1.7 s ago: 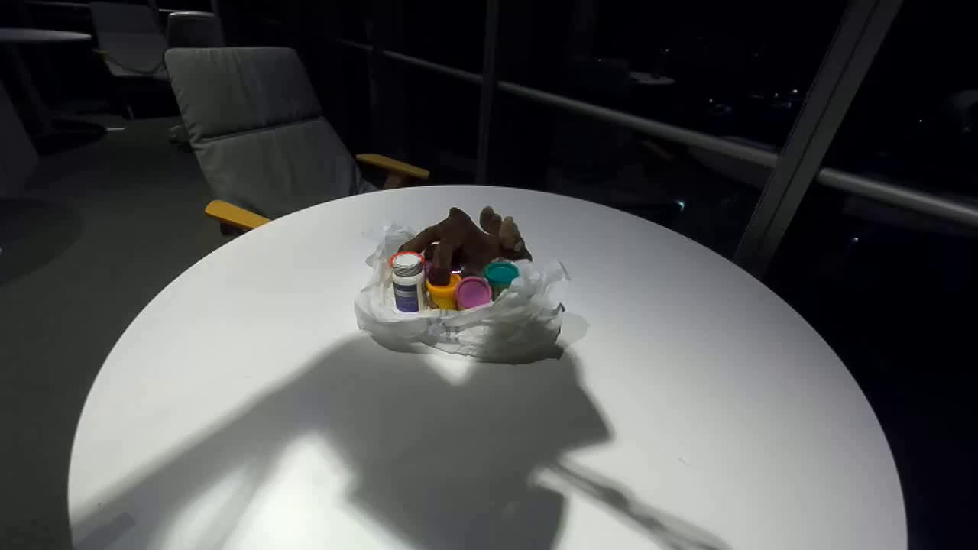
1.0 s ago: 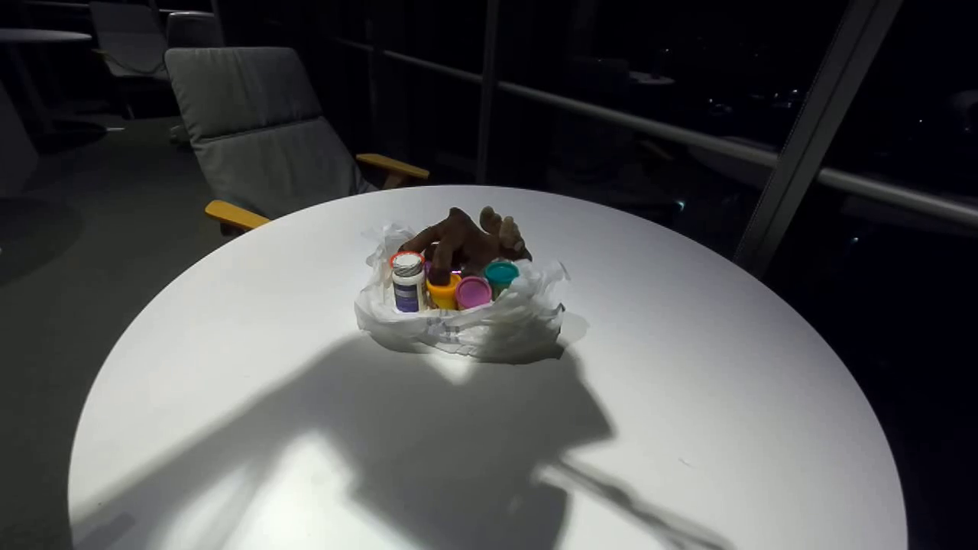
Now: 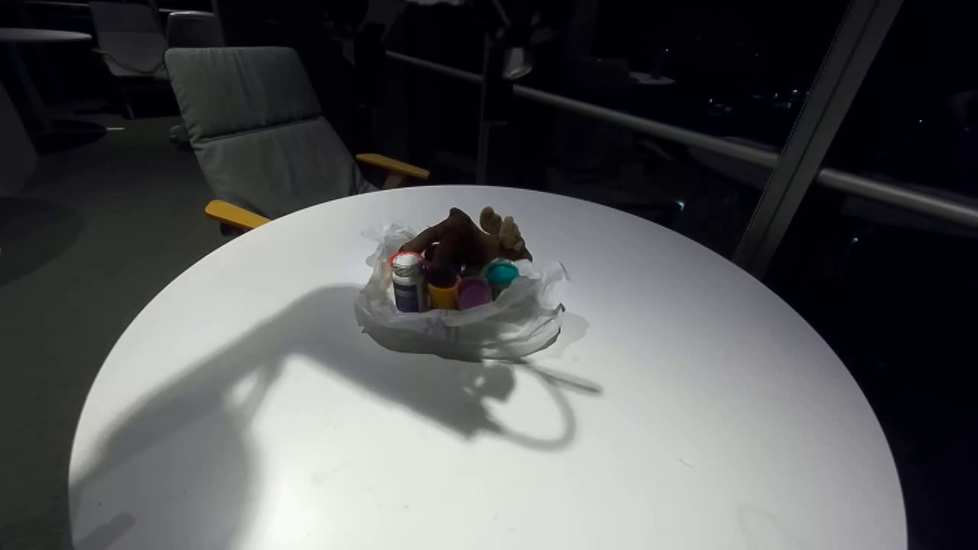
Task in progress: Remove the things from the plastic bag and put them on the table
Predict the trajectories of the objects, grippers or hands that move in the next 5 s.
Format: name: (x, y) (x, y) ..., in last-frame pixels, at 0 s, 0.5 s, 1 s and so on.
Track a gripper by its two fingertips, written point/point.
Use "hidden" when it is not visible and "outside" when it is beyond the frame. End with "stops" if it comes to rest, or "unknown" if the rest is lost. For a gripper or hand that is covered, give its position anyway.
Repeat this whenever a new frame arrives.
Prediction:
white pill bottle with purple label: (408, 284) (408, 284) (408, 284) (408, 284) (408, 284) (407, 285) (406, 286) (406, 286) (428, 257) (480, 302) (541, 377)
play-doh tub with pink lid: (474, 295) (474, 295) (474, 295) (474, 295) (474, 295) (474, 295) (474, 295) (474, 295) (482, 302) (484, 308) (483, 313)
gripper: (499, 123)/(383, 110) (448, 192)/(386, 177) (449, 218)/(402, 200) (444, 232)/(399, 213) (412, 260)/(368, 241) (422, 271)/(377, 255) (431, 273)/(387, 259) (420, 279)/(397, 271) (432, 255)/(408, 248) (510, 246)/(478, 238) (558, 365)/(522, 347)

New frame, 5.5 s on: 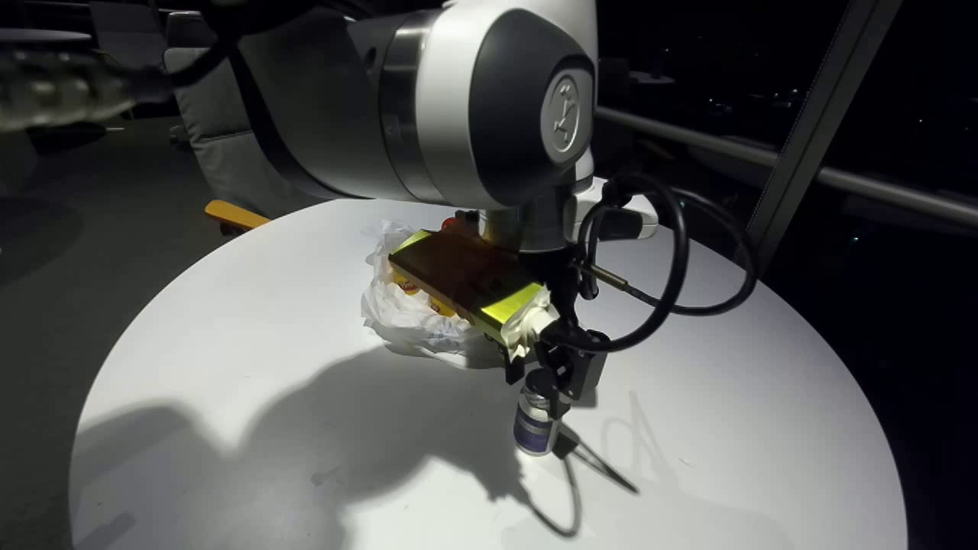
play-doh tub with orange lid: (445, 295) (445, 295) (445, 295) (445, 295) (445, 295) (445, 295) (437, 267) (427, 244) (398, 333) (411, 394) (414, 393)
gripper: (559, 413)/(517, 383) (560, 307)/(496, 280) (467, 255)/(414, 236) (455, 297)/(404, 278) (466, 307)/(416, 289) (466, 299)/(433, 288) (468, 271)/(439, 262) (451, 241)/(416, 235) (422, 338)/(387, 325) (436, 399)/(403, 381) (461, 311)/(403, 289)

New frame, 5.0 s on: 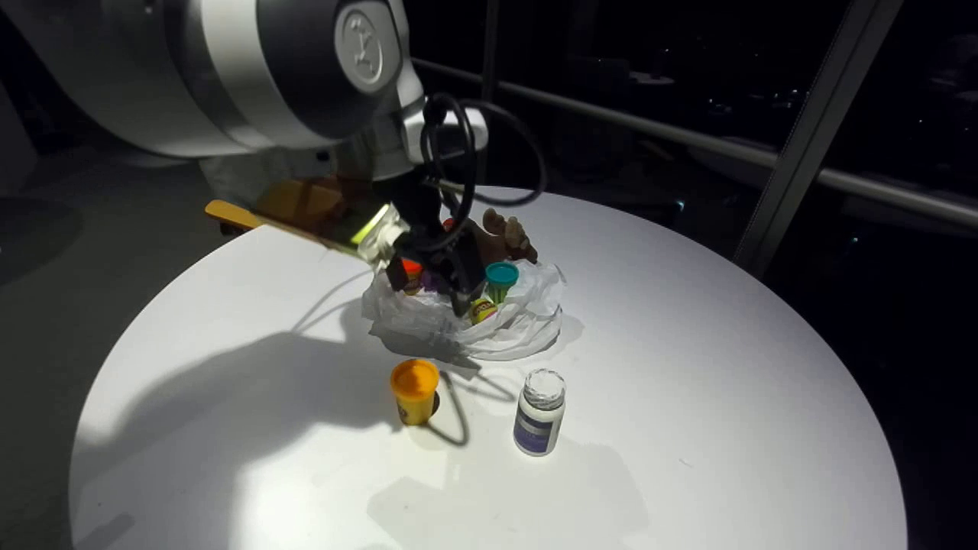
play-doh tub with teal lid: (500, 281) (500, 281) (500, 281) (500, 281) (499, 281) (498, 281) (504, 272) (522, 262) (544, 316) (551, 343) (556, 362)
gripper: (461, 311)/(403, 289) (483, 264)/(430, 246) (506, 294)/(461, 272) (525, 291)/(483, 267) (521, 278)/(481, 255) (510, 292)/(483, 276) (515, 283)/(493, 270) (538, 256)/(512, 243) (557, 325)/(528, 306) (573, 378)/(539, 352) (595, 271)/(542, 240)

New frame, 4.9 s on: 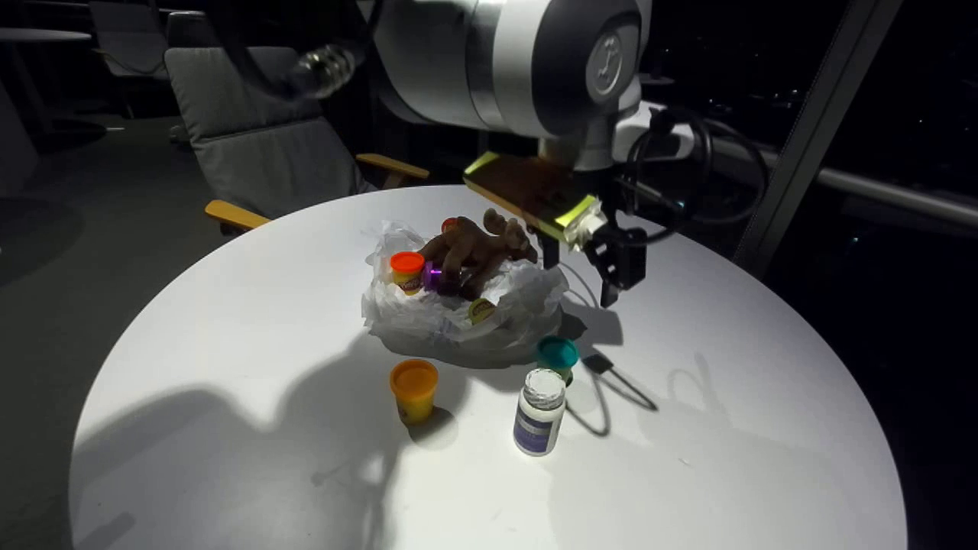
brown plush moose: (477, 254) (477, 254) (477, 257) (477, 256) (475, 231) (433, 206) (322, 241) (249, 275) (255, 305) (257, 313) (257, 313)
gripper: (607, 307)/(553, 273) (521, 234)/(475, 208) (480, 242)/(440, 220) (477, 254)/(450, 241) (480, 234)/(471, 231) (440, 160)/(433, 158) (287, 164)/(277, 161) (250, 273)/(232, 270) (306, 260)/(245, 251) (417, 206)/(353, 202) (433, 219)/(381, 226)

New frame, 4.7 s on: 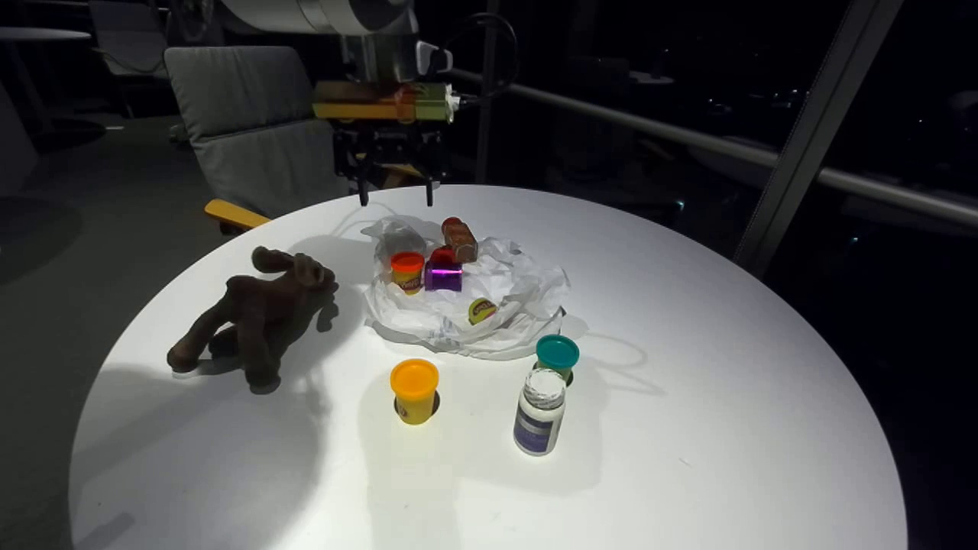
spice jar with red cap: (460, 240) (460, 240) (460, 240) (460, 240) (460, 240) (469, 218) (478, 191) (478, 169) (463, 176) (413, 220) (286, 284)
gripper: (429, 204)/(370, 205) (443, 225)/(394, 235) (489, 209)/(442, 220) (497, 231)/(450, 241) (486, 240)/(441, 246) (478, 247)/(453, 250) (494, 202)/(470, 206) (498, 178)/(470, 183) (481, 183)/(450, 188) (450, 226)/(411, 231) (317, 298)/(266, 302)

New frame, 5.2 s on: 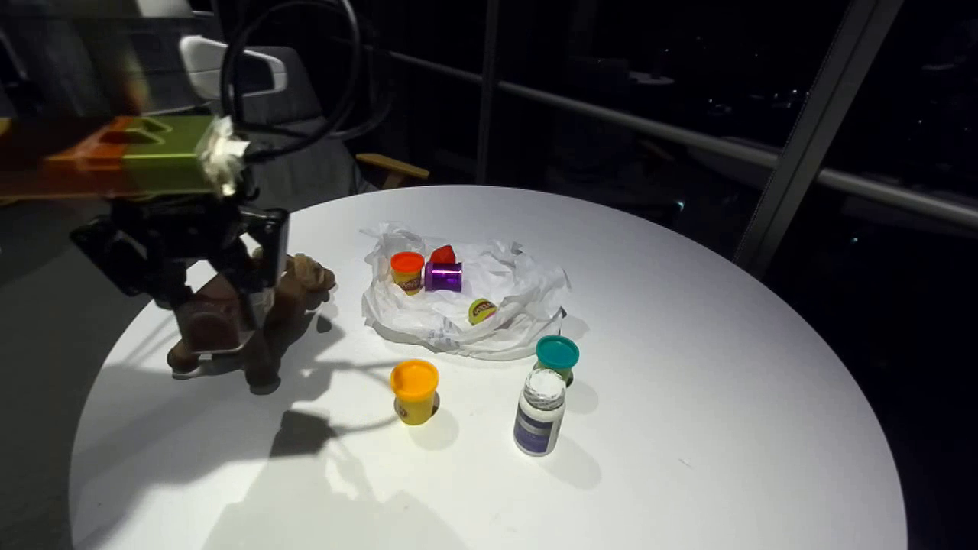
spice jar with red cap: (223, 310) (212, 332) (244, 359) (277, 385) (284, 384) stops
gripper: (259, 320)/(204, 324) (238, 335)/(188, 337) (275, 365)/(231, 366) (291, 403)/(252, 402) (326, 375)/(263, 373) (391, 290)/(324, 292) (454, 274)/(391, 279) (483, 271)/(421, 284) (489, 294)/(429, 310) (496, 297)/(438, 313) (513, 295)/(457, 312)

